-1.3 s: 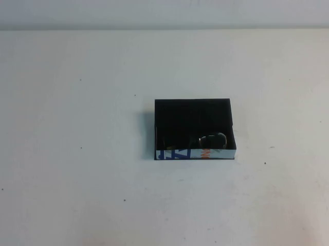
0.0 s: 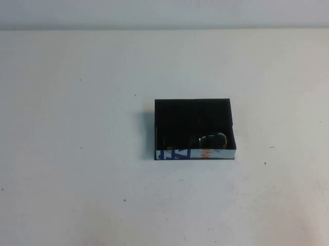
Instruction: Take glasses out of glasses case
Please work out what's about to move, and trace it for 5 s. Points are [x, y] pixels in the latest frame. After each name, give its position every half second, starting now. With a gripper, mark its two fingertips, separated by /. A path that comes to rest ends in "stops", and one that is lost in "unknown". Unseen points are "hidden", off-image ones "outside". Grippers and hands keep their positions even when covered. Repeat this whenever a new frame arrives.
black-framed glasses: [195, 142] [195, 142] [195, 142] [195, 142] [195, 142] [196, 144] [196, 147] [197, 149] [197, 148] [197, 142] [217, 111]
black glasses case with printed front: [195, 129] [195, 129] [195, 129] [195, 129] [195, 129] [195, 131] [196, 134] [196, 136] [196, 135] [196, 134] [196, 130]
robot's right gripper: outside outside outside outside outside [293, 120]/[293, 120] [224, 124]/[224, 122] [198, 146]/[197, 134] [194, 147]/[194, 135] [196, 151]/[197, 140] [205, 110]/[206, 108]

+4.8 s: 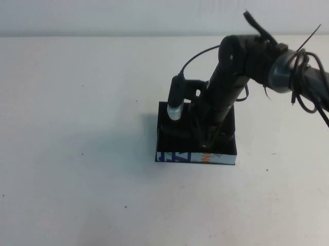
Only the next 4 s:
black-framed glasses: [198, 135] [245, 100] [280, 153] [278, 161] [279, 158] stops
black glasses case with printed front: [196, 133] [195, 127] stops
robot's right gripper: [195, 139]/[195, 137] [251, 98]/[254, 97] [275, 152]/[279, 152] [274, 162]/[283, 163] [302, 99]/[320, 102] outside outside outside outside

